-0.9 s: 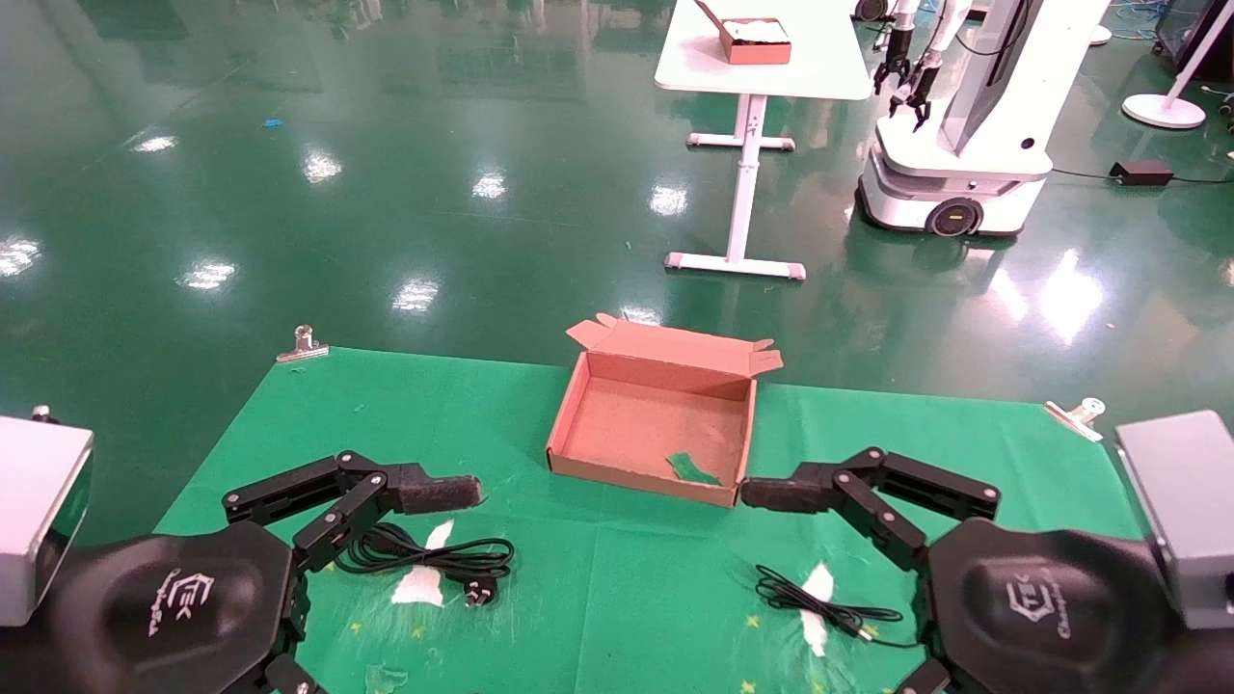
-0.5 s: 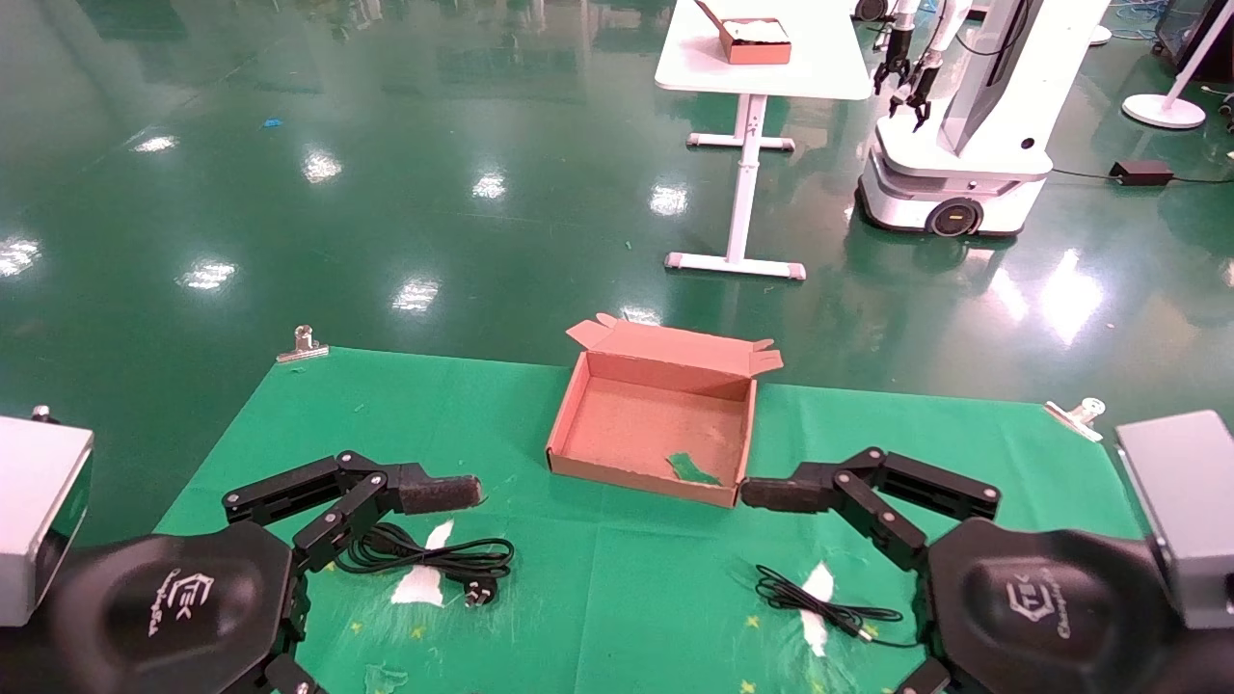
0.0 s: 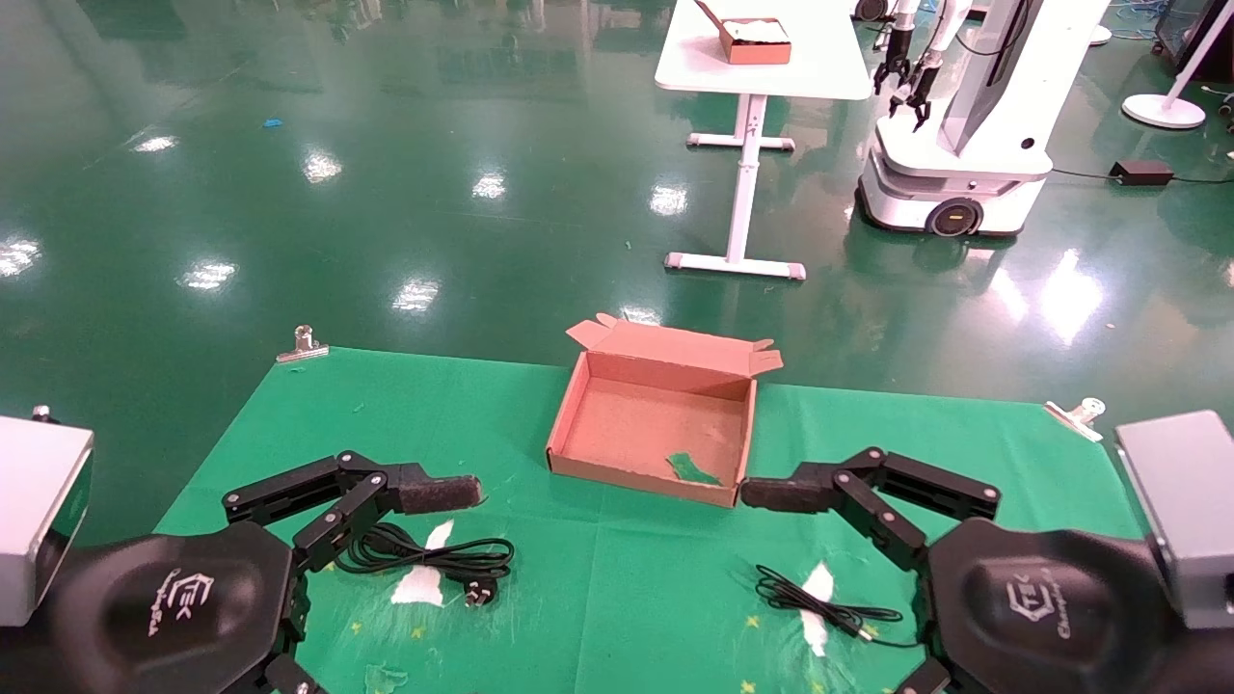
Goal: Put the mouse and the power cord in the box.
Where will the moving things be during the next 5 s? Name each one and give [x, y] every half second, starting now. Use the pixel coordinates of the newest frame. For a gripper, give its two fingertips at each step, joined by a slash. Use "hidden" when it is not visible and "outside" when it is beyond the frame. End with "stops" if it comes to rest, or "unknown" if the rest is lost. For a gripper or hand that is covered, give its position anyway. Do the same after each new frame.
robot's left gripper: [465, 690]/[463, 518] [468, 690]/[466, 521] [475, 675]/[473, 543] [445, 623]/[448, 528] [402, 578]/[409, 502] [397, 569]/[408, 497] [397, 579]/[408, 508] [399, 578]/[409, 513] [405, 567]/[411, 524] [409, 553]/[412, 537] [412, 527]/[412, 520]
robot's right gripper: [753, 659]/[763, 494] [754, 661]/[764, 497] [773, 663]/[782, 529] [808, 617]/[820, 526] [842, 632]/[840, 549] [838, 622]/[833, 545] [838, 628]/[833, 551] [839, 629]/[834, 559] [832, 615]/[829, 570] [828, 598]/[827, 582] [837, 553]/[837, 547]

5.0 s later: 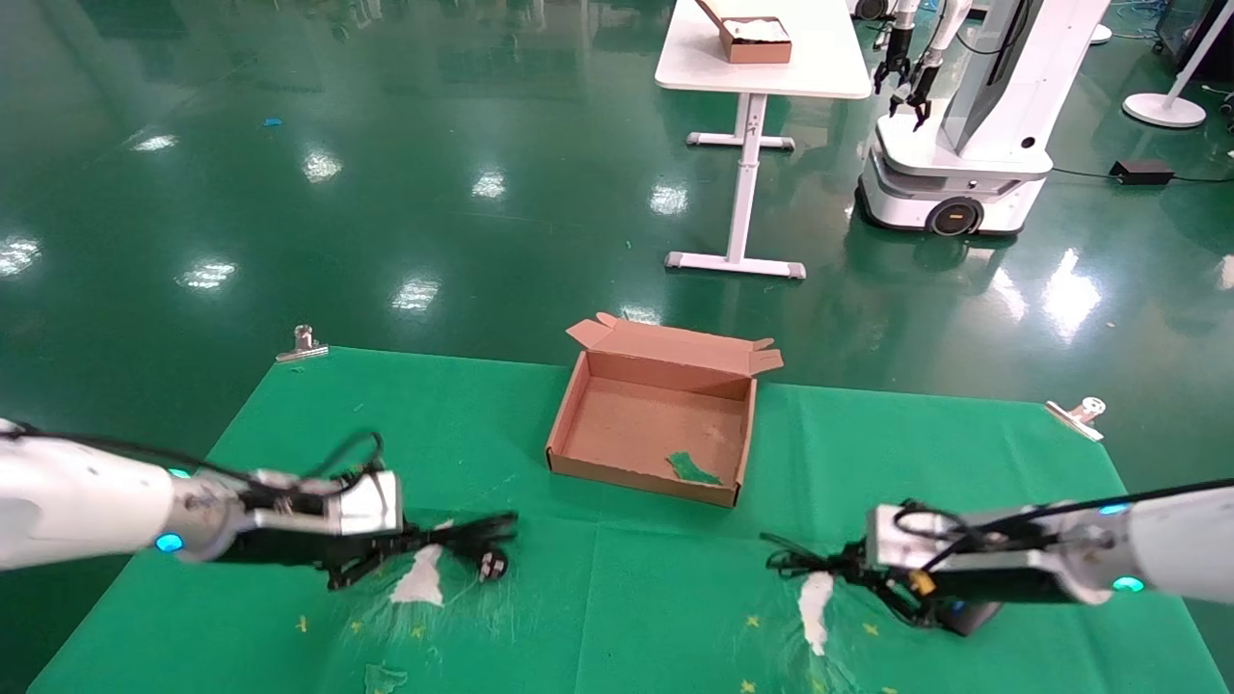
black bundled power cord: [440, 540] [481, 349] [506, 208] [507, 141] [486, 182] [561, 261] [654, 370] [662, 394] [649, 423] [642, 434] [642, 434]
black wired mouse: [933, 600] [821, 461] [736, 388] [690, 413] [686, 434] [684, 453] stops
robot's left gripper: [412, 527]/[412, 520] [448, 386]/[445, 381] [507, 223]/[502, 218] [489, 172]/[484, 168] [471, 203]/[466, 198] [554, 276]/[551, 270] [632, 376]/[631, 369] [640, 378]/[639, 370] [648, 411]/[642, 389] [644, 458]/[623, 404] [605, 499]/[575, 415]
robot's right gripper: [837, 553]/[837, 547] [839, 407]/[839, 401] [714, 294]/[715, 288] [652, 348]/[653, 343] [648, 351]/[651, 346] [740, 288]/[750, 271] [826, 223]/[848, 165] [825, 251]/[852, 165] [809, 266]/[845, 176] [787, 305]/[829, 214] [771, 379]/[809, 279]

